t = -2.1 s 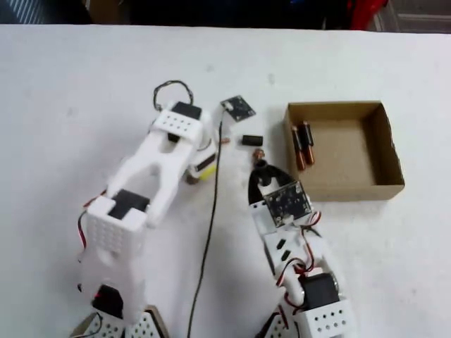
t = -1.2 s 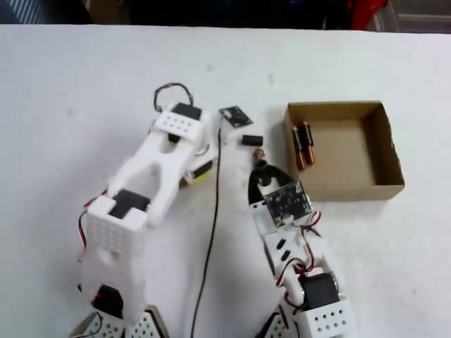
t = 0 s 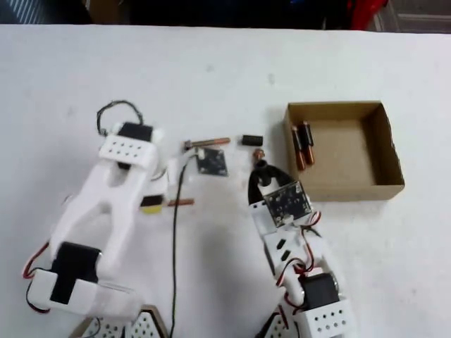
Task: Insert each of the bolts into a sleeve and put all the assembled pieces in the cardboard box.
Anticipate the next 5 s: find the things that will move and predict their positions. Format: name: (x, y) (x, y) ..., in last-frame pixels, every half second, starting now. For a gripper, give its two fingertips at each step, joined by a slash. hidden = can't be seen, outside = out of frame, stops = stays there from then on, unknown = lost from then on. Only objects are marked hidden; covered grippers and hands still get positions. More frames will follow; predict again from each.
copper bolt: (168, 204) (156, 206) (156, 208) (151, 202) stops
left gripper: (151, 201)/(153, 210) (140, 204)/(141, 213) (139, 206)/(140, 215) (132, 196)/(135, 205) (129, 181)/(138, 190) (130, 175)/(145, 182) (130, 181)/(146, 188) (130, 188)/(147, 195) (129, 195)/(146, 201) (137, 188)/(155, 185) (140, 184)/(158, 177)

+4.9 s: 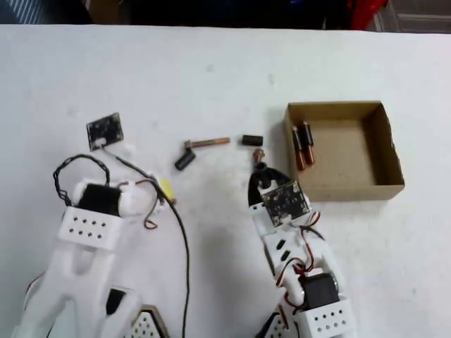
copper bolt: (150, 201) (150, 201) (150, 201) (150, 201) (150, 201) (150, 201) (150, 201) (148, 202) (144, 208) (142, 218) (142, 216)
left gripper: (143, 184)/(161, 178) (130, 183)/(147, 173) (130, 187)/(146, 176) (130, 190)/(145, 177) (129, 186)/(144, 173) (132, 187)/(146, 174) (130, 198)/(144, 187) (130, 202)/(141, 193) (132, 199)/(140, 193) (133, 207)/(142, 204) (134, 205)/(144, 202)

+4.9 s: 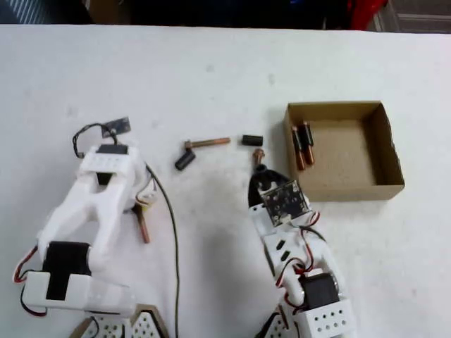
copper bolt: (141, 220) (148, 198) (160, 167) (180, 130) (204, 114) (223, 111) (233, 105) (231, 114) (230, 121) stops
black sleeve: (261, 170) (252, 174) (241, 179) (233, 179) (231, 173) (226, 174) (227, 174) hidden hidden hidden hidden
left gripper: (133, 209)/(142, 206) (142, 187)/(152, 186) (155, 158)/(164, 158) (176, 126)/(187, 127) (199, 112)/(213, 115) (216, 111)/(232, 114) (225, 104)/(242, 107) (224, 113)/(241, 118) (223, 120)/(240, 126) stops
right gripper: (255, 173)/(268, 169) (246, 179)/(259, 173) (236, 184)/(248, 177) (227, 183)/(240, 176) (223, 177)/(237, 168) (219, 176)/(232, 163) stops

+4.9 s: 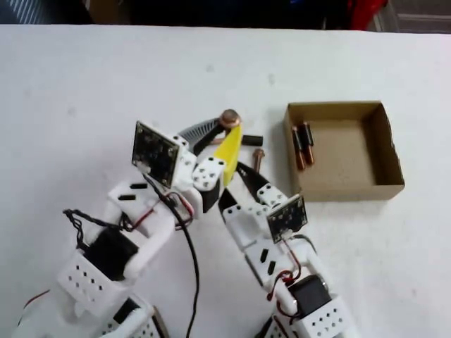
copper bolt: (230, 121) (230, 131) (231, 140) (231, 148) (229, 157) (229, 164) (238, 165) (256, 165) (275, 166) (300, 152) (312, 135)
black sleeve: hidden hidden hidden (230, 161) (229, 161) (229, 161) (238, 160) (255, 161) (276, 164) (300, 148) (308, 125)
left gripper: (223, 120)/(240, 126) (223, 129)/(239, 135) (224, 138)/(239, 143) (224, 145)/(239, 150) (221, 145)/(249, 155) (212, 133)/(240, 144) (177, 129)/(194, 135) (120, 143)/(123, 144) (95, 157)/(99, 157) (95, 164)/(98, 165) (107, 177)/(111, 177)
right gripper: (220, 177)/(235, 164) (221, 174)/(236, 163) (222, 171)/(237, 162) (223, 169)/(238, 161) (223, 168)/(238, 161) (222, 168)/(237, 161) (230, 164)/(245, 158) (247, 163)/(263, 158) (267, 165)/(284, 161) (291, 149)/(309, 146) (305, 128)/(320, 127)

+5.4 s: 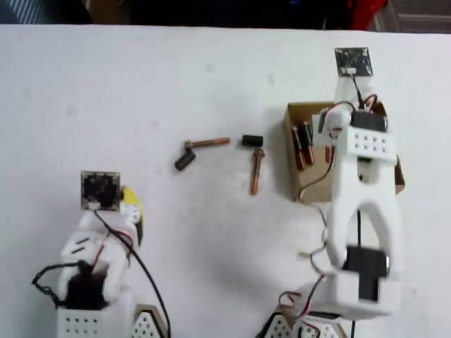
copper bolt: (328, 139) (322, 145) (323, 146) (324, 148) (325, 147) hidden hidden (325, 147) stops
left gripper: (121, 186)/(125, 186) (126, 202)/(130, 203) (129, 210)/(134, 211) stops
right gripper: (322, 132)/(336, 132) (314, 137)/(328, 137) (313, 139)/(335, 137) (319, 115)/(341, 113) (282, 125)/(305, 119) (259, 140)/(278, 127) (255, 147)/(267, 130) (253, 149)/(260, 131) (252, 149)/(258, 131) (250, 146)/(254, 135) (250, 148)/(254, 138)

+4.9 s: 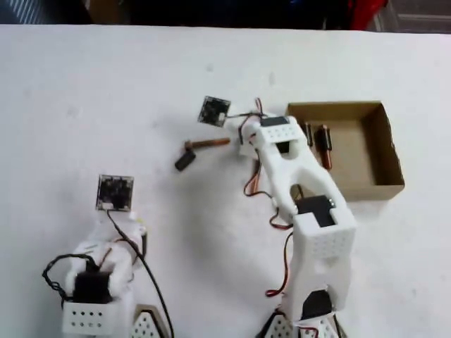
right gripper: (250, 145)/(254, 134) (248, 161)/(254, 151) (246, 178)/(253, 168) (241, 199)/(248, 189) (240, 208)/(247, 198) (237, 215)/(244, 206) (236, 218)/(242, 209) (238, 216)/(245, 208) (250, 206)/(258, 198) (261, 196)/(271, 187) (260, 200)/(271, 193)

